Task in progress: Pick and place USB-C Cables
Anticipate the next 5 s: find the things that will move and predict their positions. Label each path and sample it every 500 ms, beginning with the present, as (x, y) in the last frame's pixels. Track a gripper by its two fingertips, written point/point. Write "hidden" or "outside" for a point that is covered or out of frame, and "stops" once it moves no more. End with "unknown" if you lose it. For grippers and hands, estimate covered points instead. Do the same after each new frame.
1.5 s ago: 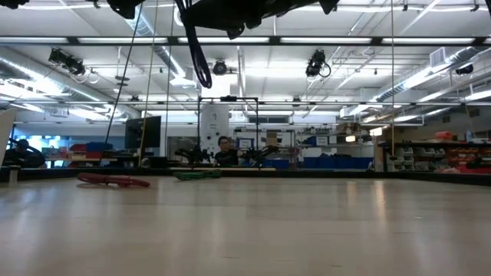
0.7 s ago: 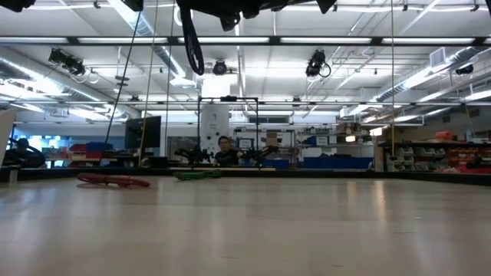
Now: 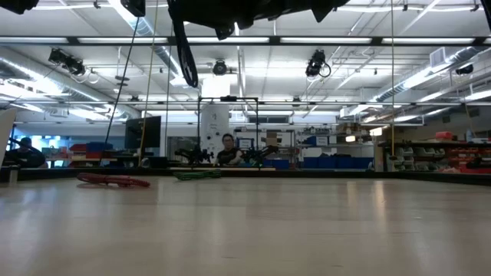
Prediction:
black coiled cable: (179, 24) (179, 25) (179, 26) (159, 23) (71, 13) (32, 15) hidden hidden hidden hidden hidden
robot's left gripper: outside outside outside outside outside outside outside outside outside (52, 79)/(44, 79) (122, 91)/(113, 89)
robot's right gripper: (172, 11)/(171, 12) (172, 13)/(172, 14) (172, 15)/(171, 17) (173, 13)/(171, 18) (182, 45)/(183, 53) (185, 55)/(187, 62) (189, 60)/(191, 69) (190, 62)/(194, 73) (190, 62)/(194, 73) (198, 74)/(202, 85) (248, 113)/(247, 124)

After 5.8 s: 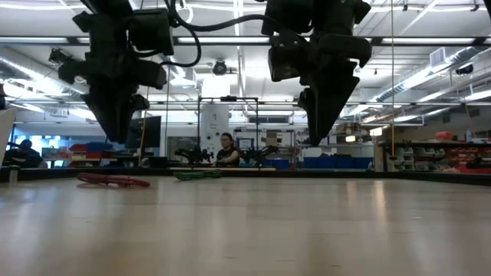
red coiled cable: (113, 180) (113, 180) (113, 180) (113, 180) (116, 180) (112, 142) (90, 68) (36, 23) (9, 35) hidden hidden
robot's left gripper: (124, 143)/(117, 141) (124, 157)/(113, 157) (123, 157)/(111, 154) (124, 174)/(111, 175) (121, 186)/(111, 189) (116, 157)/(114, 157) (75, 57)/(73, 56) outside outside outside outside
robot's right gripper: (321, 138)/(315, 145) (319, 137)/(312, 144) (315, 136)/(309, 144) (311, 135)/(305, 143) (310, 134)/(304, 143) (309, 134)/(303, 142) (312, 135)/(306, 143) (308, 134)/(303, 142) (277, 130)/(278, 138) (253, 118)/(256, 128) (248, 114)/(251, 124)

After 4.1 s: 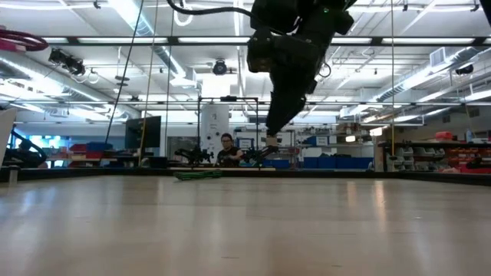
robot's left gripper: outside outside outside outside (19, 72)/(19, 58) (153, 9)/outside (176, 40)/(180, 44) (209, 95)/(208, 102) (277, 54)/(271, 40) (283, 9)/outside (252, 72)/(248, 60)
robot's right gripper: (269, 128)/(271, 136) (253, 118)/(256, 127) (247, 114)/(251, 123) (245, 105)/(248, 116) (234, 109)/(240, 115) (224, 109)/(231, 112) (220, 95)/(228, 99) (225, 97)/(234, 100) (232, 107)/(241, 109) (238, 112)/(245, 115) (246, 119)/(253, 121)

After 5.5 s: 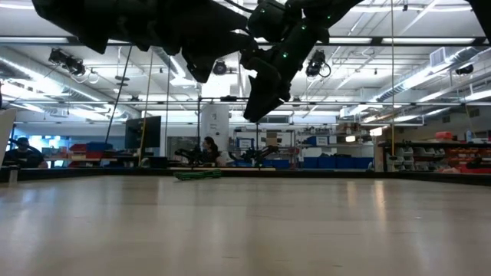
robot's left gripper: (249, 40)/(243, 23) (249, 39)/(243, 21) (250, 42)/(246, 25) (250, 41)/(246, 23) outside outside (219, 20)/(208, 2) (169, 72)/(164, 58) (179, 93)/(177, 81) (180, 89)/(178, 77) (171, 93)/(167, 79)
robot's right gripper: (245, 118)/(251, 120) (240, 114)/(247, 118) (240, 114)/(247, 117) (238, 113)/(245, 116) (238, 112)/(245, 116) (238, 112)/(245, 116) (238, 112)/(244, 115) (234, 109)/(235, 108) (225, 98)/(226, 93) (214, 105)/(217, 101) (212, 152)/(209, 146)

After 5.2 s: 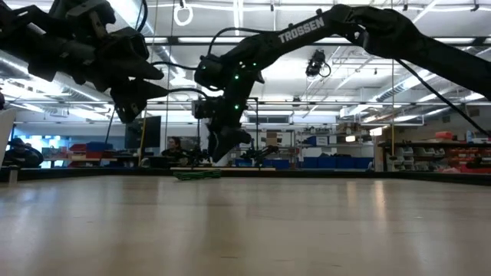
robot's left gripper: (167, 92)/(162, 76) (165, 78)/(159, 61) (166, 61)/(158, 42) (158, 22)/(146, 0) (151, 16)/outside (189, 65)/(185, 56) (192, 124)/(198, 122) (198, 155)/(206, 153) (193, 158)/(207, 156) (186, 177)/(199, 176) (187, 178)/(193, 179)
robot's right gripper: (213, 160)/(208, 154) (191, 153)/(189, 146) (198, 161)/(195, 155) (185, 155)/(185, 150) (205, 149)/(205, 144) (266, 104)/(268, 106) (290, 60)/(292, 66) (291, 31)/(292, 41) (296, 11)/(293, 23) outside/(301, 2) outside

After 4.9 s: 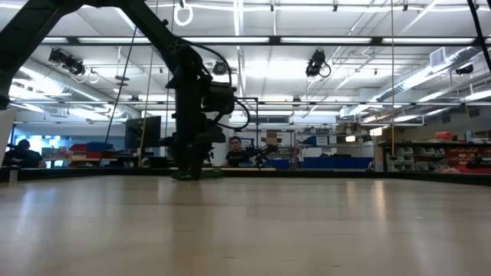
green coiled cable: (197, 176) (201, 135) (170, 86) (89, 23) (41, 44) (9, 77) hidden hidden hidden hidden hidden
robot's left gripper: (185, 178)/(194, 179) (188, 167)/(189, 166) (165, 68)/(165, 66) (40, 13)/(41, 10) outside outside outside outside outside outside outside
robot's right gripper: outside outside outside outside outside outside outside outside outside outside outside/(364, 9)

